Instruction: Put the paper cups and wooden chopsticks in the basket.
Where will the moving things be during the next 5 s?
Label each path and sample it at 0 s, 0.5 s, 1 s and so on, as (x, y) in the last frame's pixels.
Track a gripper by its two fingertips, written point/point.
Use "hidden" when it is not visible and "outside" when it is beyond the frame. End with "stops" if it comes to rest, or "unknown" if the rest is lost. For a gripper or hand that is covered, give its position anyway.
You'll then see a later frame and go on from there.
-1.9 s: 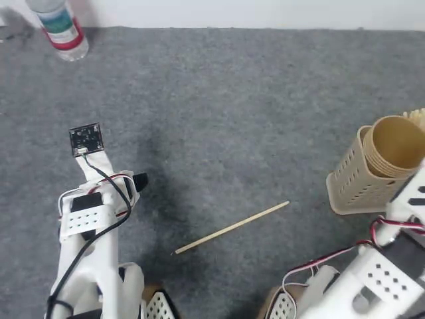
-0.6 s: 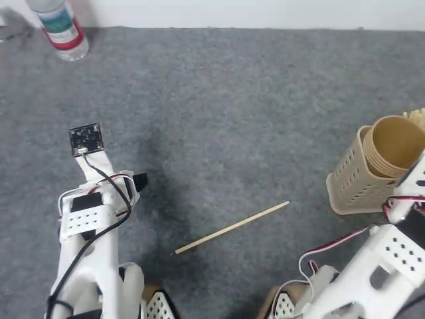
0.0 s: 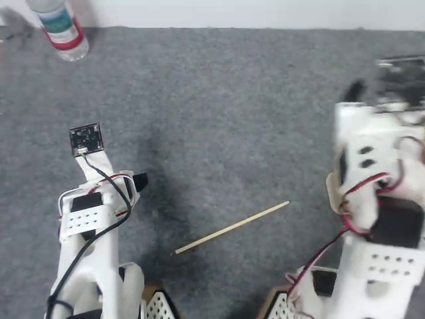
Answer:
wooden chopstick: (232, 227) (232, 227) (232, 227) (232, 227) (232, 203) (240, 173) (329, 129) hidden hidden hidden hidden
right gripper: (360, 82)/(396, 85) (254, 184)/(263, 166) (249, 227)/(245, 208) (249, 224)/(247, 217) (249, 204)/(249, 199) (256, 179)/(259, 175) (341, 142)/(349, 139) outside outside outside outside

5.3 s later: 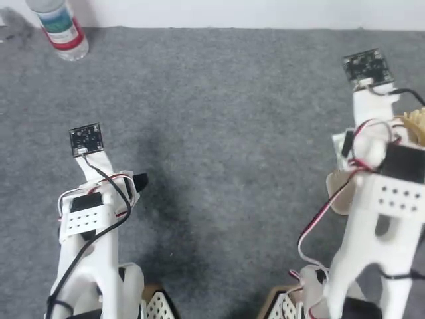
wooden chopstick: hidden hidden hidden hidden (327, 111) (288, 102) (286, 103) stops
beige plastic basket: (386, 171) (386, 171) (376, 162) (345, 149) (286, 132) (251, 122) (249, 118) stops
stack of brown paper cups: (394, 150) hidden hidden hidden hidden hidden hidden hidden (222, 88) stops
left gripper: (145, 175)/(147, 181) (145, 175)/(147, 181) (145, 175)/(147, 181) (145, 175)/(147, 181) (145, 175)/(147, 181) (145, 175)/(147, 181) (145, 175)/(147, 181) (145, 175)/(147, 181) (145, 175)/(147, 181) (145, 176)/(147, 182) (120, 143)/(126, 146)
right gripper: (356, 140)/(379, 136) (358, 147)/(375, 146) (352, 136)/(364, 135) (316, 123)/(326, 122) (243, 111)/(253, 109) (202, 103)/(216, 100) (194, 81)/(219, 78) (187, 46)/(222, 43) (345, 47)/(378, 51) (321, 126)/(344, 120) (343, 124)/(365, 122)

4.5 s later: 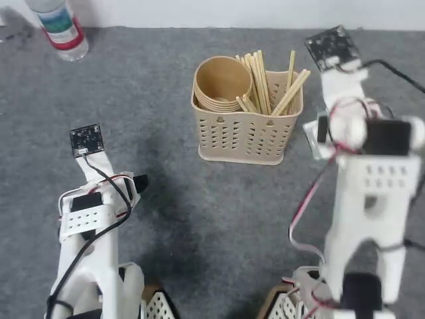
left gripper: (145, 176)/(147, 182) (120, 143)/(126, 146) (95, 110)/(104, 110) (107, 154)/(112, 154) (124, 178)/(128, 178) (129, 194)/(134, 194) (130, 201)/(135, 201) stops
right gripper: (321, 126)/(344, 120) (343, 124)/(365, 122) (364, 122)/(385, 125) (332, 164)/(347, 169) (309, 189)/(319, 192) (295, 210)/(304, 210) (297, 218)/(305, 217) (296, 218)/(305, 218) stops

